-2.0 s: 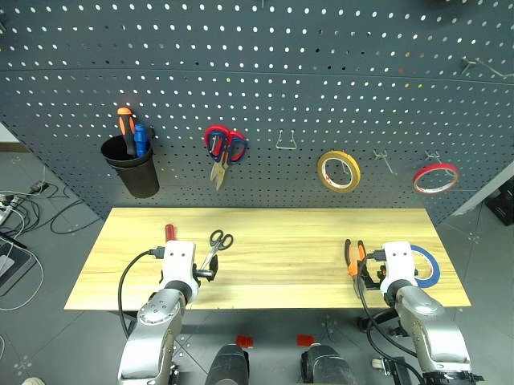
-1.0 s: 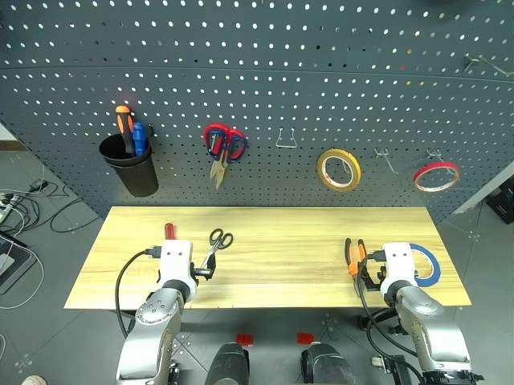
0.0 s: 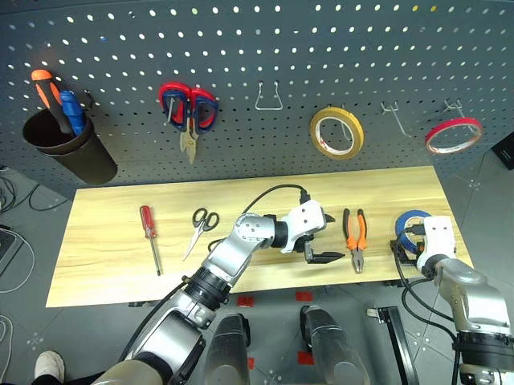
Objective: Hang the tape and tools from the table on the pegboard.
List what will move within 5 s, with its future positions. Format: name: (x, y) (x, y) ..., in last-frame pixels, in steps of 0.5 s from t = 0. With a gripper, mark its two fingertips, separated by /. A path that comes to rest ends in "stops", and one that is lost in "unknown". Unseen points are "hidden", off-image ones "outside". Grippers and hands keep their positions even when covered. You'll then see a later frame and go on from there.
blue tape roll: (417, 233) (418, 227) (418, 226) (411, 213) (396, 189) (392, 168) (375, 164) (375, 165) (388, 143) (396, 132) (394, 128)
orange and black pliers: (355, 238) (356, 233) (354, 232) (353, 236) (352, 248) (354, 257) (354, 262) (354, 260) (357, 244) (356, 236) (356, 235)
small black-handled scissors: (200, 229) (198, 225) (197, 224) (198, 228) (204, 239) (211, 246) (215, 250) (214, 248) (207, 233) (205, 226) (204, 225)
red-handled screwdriver: (149, 236) (146, 233) (144, 233) (147, 236) (156, 244) (165, 249) (169, 253) (169, 252) (160, 240) (155, 233) (153, 232)
left gripper: (335, 220)/(345, 255) (331, 217)/(341, 251) (329, 213)/(340, 246) (319, 208)/(334, 239) (298, 198)/(319, 228) (293, 181)/(318, 208) (296, 183)/(321, 210) (284, 215)/(301, 246) (277, 221)/(290, 253) (268, 223)/(283, 253) (269, 221)/(284, 251)
right gripper: (393, 243)/(440, 239) (389, 230)/(428, 227) (399, 230)/(418, 228) (393, 222)/(403, 219) (368, 204)/(378, 198) (364, 183)/(374, 176) (356, 193)/(384, 181) (358, 231)/(398, 221) (357, 236)/(396, 230) (358, 227)/(391, 224) (353, 217)/(384, 213)

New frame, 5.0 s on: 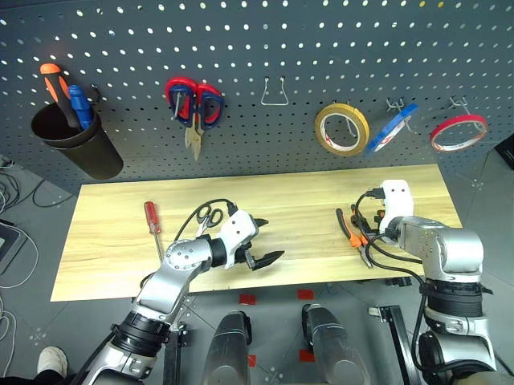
blue tape roll: (394, 128) (393, 128) (397, 128) (395, 134) (397, 142) (399, 149) (400, 165) (398, 174) (393, 180) (396, 176) (400, 172)
orange and black pliers: (356, 235) (356, 233) (356, 233) (340, 213) (319, 189) (299, 165) (296, 133) (298, 122) (300, 114) (303, 102) (307, 90)
small black-handled scissors: (204, 225) (203, 224) (204, 224) (206, 225) (209, 226) (212, 228) (222, 236) (226, 242) (229, 246) (228, 244) (227, 242)
red-handled screwdriver: (153, 232) (152, 231) (153, 231) (157, 232) (162, 234) (167, 235) (177, 242) (180, 247) (183, 251) (183, 249) (182, 246)
left gripper: (269, 221)/(284, 251) (268, 225)/(284, 254) (267, 223)/(284, 252) (262, 218)/(281, 245) (255, 212)/(279, 237) (248, 206)/(276, 229) (241, 185)/(275, 203) (240, 173)/(276, 186) (239, 164)/(278, 175) stops
right gripper: (353, 217)/(384, 213) (343, 223)/(366, 213) (341, 233)/(367, 225) (324, 217)/(350, 207) (303, 195)/(330, 181) (283, 172)/(310, 155) (281, 140)/(310, 122) (283, 127)/(312, 112) (284, 119)/(313, 105) (287, 106)/(318, 94) (289, 94)/(322, 83)

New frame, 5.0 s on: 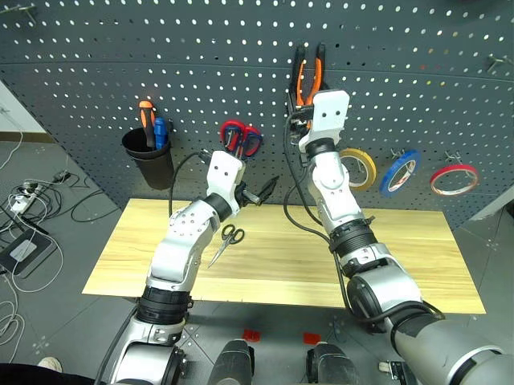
blue tape roll: (400, 172) (401, 171) (403, 171) (406, 162) (409, 147) (424, 134) (425, 132) (418, 140) (408, 153) (399, 167) (399, 170)
orange and black pliers: (307, 90) (306, 107) (308, 121) (308, 111) (306, 90) (309, 71) (309, 69) (308, 80) (307, 99) (306, 118) (308, 122)
small black-handled scissors: (227, 242) (228, 240) (229, 239) (225, 233) (218, 223) (216, 213) (215, 212) (220, 206) (229, 196) (233, 181) (235, 170)
red-handled screwdriver: (182, 246) (183, 244) (184, 243) (179, 237) (171, 227) (169, 216) (168, 215) (171, 220) (175, 227) (180, 236) (182, 238)
left gripper: (239, 164)/(279, 176) (234, 165)/(274, 176) (234, 168)/(273, 178) (217, 185)/(256, 196) (190, 211)/(227, 221) (189, 216)/(222, 224) (202, 214)/(215, 218) (212, 208)/(220, 212) (222, 200)/(230, 203) (226, 186)/(234, 188) (227, 175)/(235, 178)
right gripper: (289, 94)/(322, 83) (289, 110)/(323, 99) (290, 127)/(327, 113) (280, 174)/(312, 153) (269, 233)/(290, 202) (263, 242)/(283, 210) (265, 240)/(285, 208) (270, 227)/(290, 197) (276, 210)/(299, 181) (281, 196)/(305, 166) (281, 195)/(305, 167)

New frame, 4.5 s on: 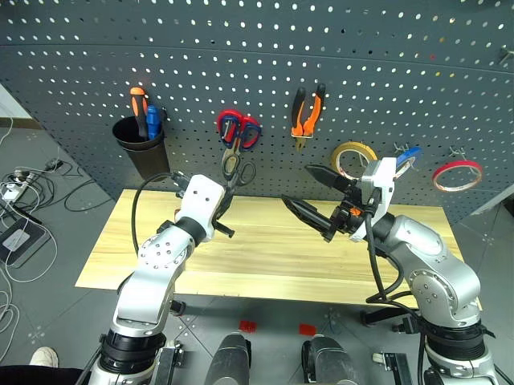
blue tape roll: (399, 167) (399, 170) (399, 173) (397, 172) (395, 170) (404, 155) (418, 137) (426, 128) (429, 128) (424, 141) (419, 154)
orange and black pliers: (306, 118) (308, 122) (309, 125) (307, 124) (304, 122) (306, 102) (308, 75) (312, 61) (313, 59) (317, 77) (320, 94)
small black-handled scissors: (233, 181) (235, 170) (236, 159) (234, 156) (234, 151) (227, 130) (217, 109) (214, 98) (214, 96) (225, 110) (235, 123)
red-handled screwdriver: (180, 236) (182, 238) (183, 240) (182, 240) (180, 240) (175, 228) (167, 216) (157, 212) (159, 211) (165, 178) (171, 145)
left gripper: (226, 186)/(234, 188) (227, 175)/(235, 178) (228, 164)/(236, 167) (204, 181)/(227, 183) (175, 200)/(216, 202) (133, 214)/(182, 214) (137, 201)/(175, 201) (146, 205)/(167, 204) (155, 201)/(164, 201) (162, 170)/(173, 170) (169, 139)/(182, 139)
right gripper: (281, 196)/(305, 166) (281, 195)/(305, 167) (280, 195)/(304, 168) (278, 205)/(301, 175) (274, 219)/(295, 186) (256, 235)/(274, 197) (247, 225)/(264, 190) (254, 222)/(271, 191) (253, 216)/(271, 185) (260, 201)/(281, 171) (268, 186)/(291, 158)

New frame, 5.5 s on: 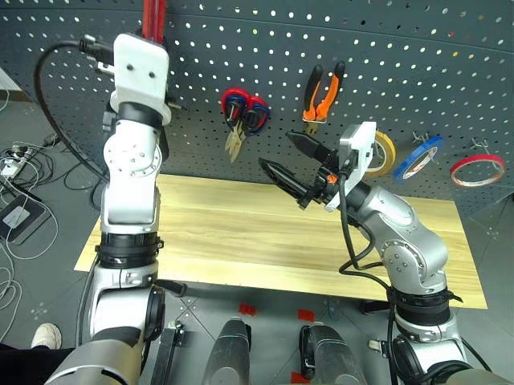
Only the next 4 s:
blue tape roll: (418, 159) (409, 156) (407, 160) (409, 162) stops
orange and black pliers: (321, 101) (310, 100) (313, 104) (315, 107) (316, 107) stops
red-handled screwdriver: (151, 52) (135, 43) (141, 34) (122, 40) (125, 51) (124, 79) (145, 107) (159, 111) (161, 114)
left gripper: (146, 42)/(161, 43) (130, 34)/(146, 35) (136, 22)/(153, 24) (117, 24)/(133, 25) (120, 40)/(136, 41) (118, 71)/(134, 71) (108, 72)/(150, 71) (120, 85)/(187, 85) (184, 192)/(241, 196)
right gripper: (259, 159)/(286, 133) (261, 158)/(289, 133) (261, 158)/(289, 134) (261, 161)/(288, 136) (261, 161)/(288, 136) (264, 164)/(292, 141) (264, 165)/(292, 141) (281, 178)/(307, 153) (318, 204)/(351, 186)

